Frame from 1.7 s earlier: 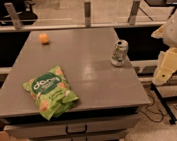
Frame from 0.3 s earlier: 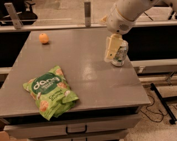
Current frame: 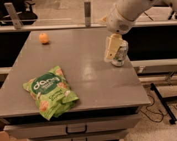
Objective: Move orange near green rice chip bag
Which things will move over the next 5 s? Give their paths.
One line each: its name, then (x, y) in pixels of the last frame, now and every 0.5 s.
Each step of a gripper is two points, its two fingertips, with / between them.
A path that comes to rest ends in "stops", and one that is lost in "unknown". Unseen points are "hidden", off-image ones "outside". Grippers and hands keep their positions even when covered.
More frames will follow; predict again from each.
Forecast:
small round orange: (44, 39) (44, 38) (44, 38) (44, 38) (44, 39) (44, 39) (44, 39) (44, 38) (45, 38) (45, 36) (46, 35)
robot gripper with yellow fingers: (108, 60)/(99, 22) (88, 57)/(84, 23) (72, 55)/(72, 24) (57, 52)/(61, 25) (43, 50)/(51, 26) (36, 47)/(45, 26) (35, 46)/(45, 27) (37, 44)/(45, 30) (44, 42)/(45, 35) (45, 41)/(46, 33) (46, 39)/(46, 31)

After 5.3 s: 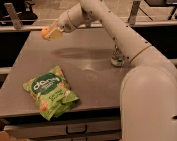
small round orange: (46, 34) (46, 40) (46, 46) (46, 51) (47, 55) (51, 57) (58, 57) (62, 59) (64, 61) (65, 63) (66, 64)
robot gripper with yellow fingers: (47, 39)/(47, 30) (48, 44)/(46, 36) (49, 50)/(46, 41) (50, 56)/(45, 46) (52, 59)/(47, 50) (56, 61)/(50, 52) (63, 61)/(56, 52) (67, 63)/(60, 55) (71, 66)/(61, 55) (74, 68)/(60, 53) (78, 70)/(60, 52)

